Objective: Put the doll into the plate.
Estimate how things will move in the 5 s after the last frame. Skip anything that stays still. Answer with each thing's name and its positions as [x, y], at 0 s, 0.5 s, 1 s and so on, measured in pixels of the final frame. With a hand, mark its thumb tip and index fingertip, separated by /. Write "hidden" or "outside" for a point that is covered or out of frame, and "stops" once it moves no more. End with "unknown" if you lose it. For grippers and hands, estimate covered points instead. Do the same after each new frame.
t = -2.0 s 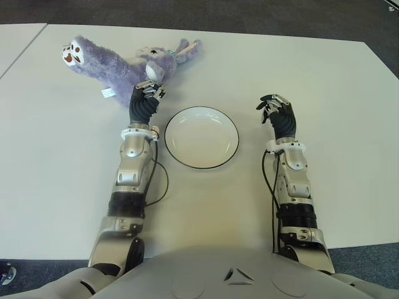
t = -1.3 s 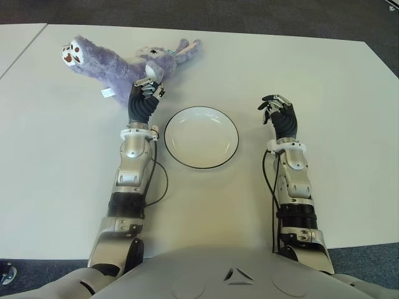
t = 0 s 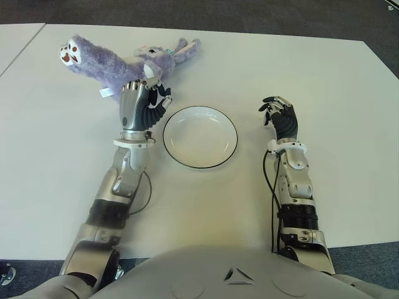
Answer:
purple plush rabbit: [128, 68] [128, 68] [128, 68] [128, 68] [128, 68] [128, 68] [128, 68] [121, 67] stops
left robot hand: [168, 90]/[163, 90] [169, 93]/[164, 92] [173, 100]/[161, 62] [174, 98]/[160, 58] [163, 92]/[148, 53] [153, 82]/[140, 52] [155, 80]/[139, 45] [155, 77]/[136, 43] [156, 79]/[139, 46] [155, 86]/[142, 50] [152, 89]/[139, 53]
right robot hand: [265, 125]/[259, 110] [264, 125]/[258, 111] [266, 125]/[259, 111] [262, 125]/[256, 111] [261, 124]/[255, 110] [260, 123]/[255, 110] [259, 124]/[254, 109] [258, 123]/[252, 109] stops

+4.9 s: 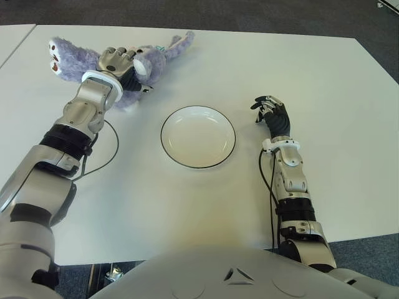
purple plush rabbit: [119, 67] [118, 67] [115, 69] [116, 70] [116, 70] [118, 70] [122, 70] [122, 70] [135, 67] [145, 58] [154, 48]
left robot hand: [152, 89]/[140, 52] [152, 88]/[137, 54] [149, 82]/[125, 54] [148, 78]/[124, 54] [147, 75]/[123, 54] [145, 74]/[125, 53] [147, 73]/[129, 52] [144, 70]/[129, 52] [153, 69]/[137, 50] [161, 60]/[147, 35] [171, 49]/[156, 20]
right robot hand: [257, 122]/[251, 108] [257, 123]/[251, 109] [259, 123]/[252, 110] [260, 123]/[254, 110] [262, 124]/[256, 110] stops

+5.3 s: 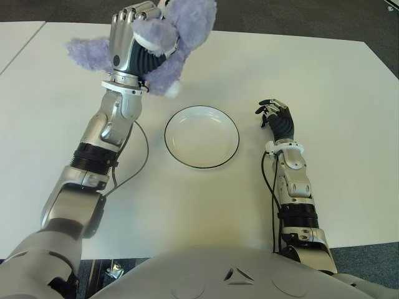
purple plush rabbit: [158, 41] [182, 53] [204, 67] [218, 90] [216, 100] [210, 110] [208, 111] [205, 112] [203, 114] [199, 114] [198, 115]
white plate with dark rim: [201, 137] [201, 137] [201, 137] [201, 137] [201, 137] [200, 137] [199, 135] [198, 133] [196, 131] stops
left robot hand: [178, 41]/[161, 12] [201, 58]/[187, 28] [221, 76]/[211, 47] [227, 96]/[224, 72] [224, 106]/[223, 80] [219, 115]/[217, 91] [216, 117]/[216, 94] [214, 120]/[214, 96] [212, 122]/[212, 99] [210, 125]/[211, 101] [210, 130]/[210, 101]

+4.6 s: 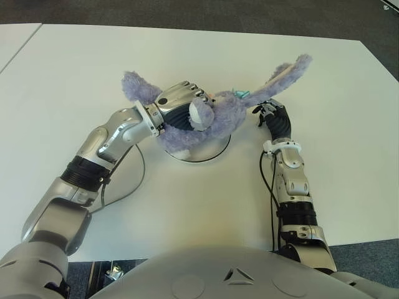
purple plush rabbit: [199, 115] [198, 115] [198, 115] [198, 114] [198, 113] [198, 113] [199, 113] [201, 112] [204, 106] [205, 102] [205, 102]
left robot hand: [210, 126]/[211, 102] [210, 131]/[209, 101] [212, 129]/[208, 99] [215, 125]/[208, 97] [216, 115]/[208, 95] [215, 111]/[208, 94] [214, 110]/[206, 91] [213, 106]/[201, 80] [213, 99]/[209, 68] [212, 93]/[216, 62] [211, 92]/[216, 63]

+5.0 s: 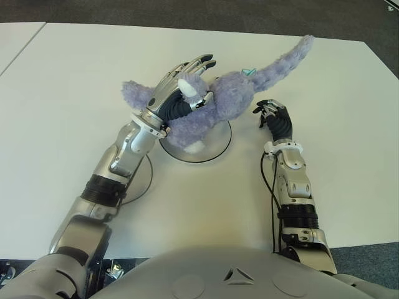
purple plush rabbit: [205, 102] [204, 103] [204, 104] [203, 105] [195, 106] [188, 105] [187, 105] [188, 107] [189, 110] stops
white plate with dark rim: [194, 131] [194, 131] [194, 131] [194, 131] [191, 131] [189, 130] [186, 130] stops
left robot hand: [211, 92]/[216, 63] [208, 97]/[213, 71] [205, 103]/[211, 78] [202, 108]/[208, 86] [192, 107]/[198, 85] [183, 106]/[188, 84] [177, 104]/[183, 83] [178, 107]/[184, 84] [176, 109]/[188, 87] [171, 110]/[192, 90] [156, 104]/[181, 83]

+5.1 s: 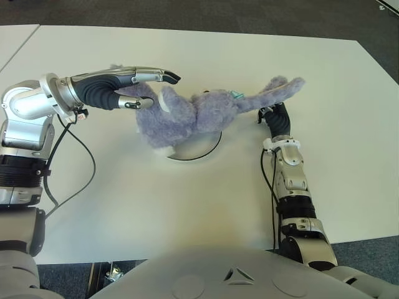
left robot hand: [153, 102]/[178, 82] [134, 82]/[156, 63] [103, 57]/[112, 26] [87, 43]/[88, 5] [87, 19]/[91, 0] [102, 13]/[99, 1] [130, 44]/[113, 15] [119, 55]/[108, 32] [115, 60]/[104, 40] [111, 64]/[100, 49] [99, 65]/[85, 52]
right robot hand: [259, 123]/[252, 108] [259, 122]/[252, 108] [260, 122]/[253, 108] [259, 122]/[253, 108] [260, 120]/[255, 105] [261, 115]/[256, 102] [259, 112]/[256, 98] [262, 113]/[258, 99] [262, 115]/[258, 100] stops

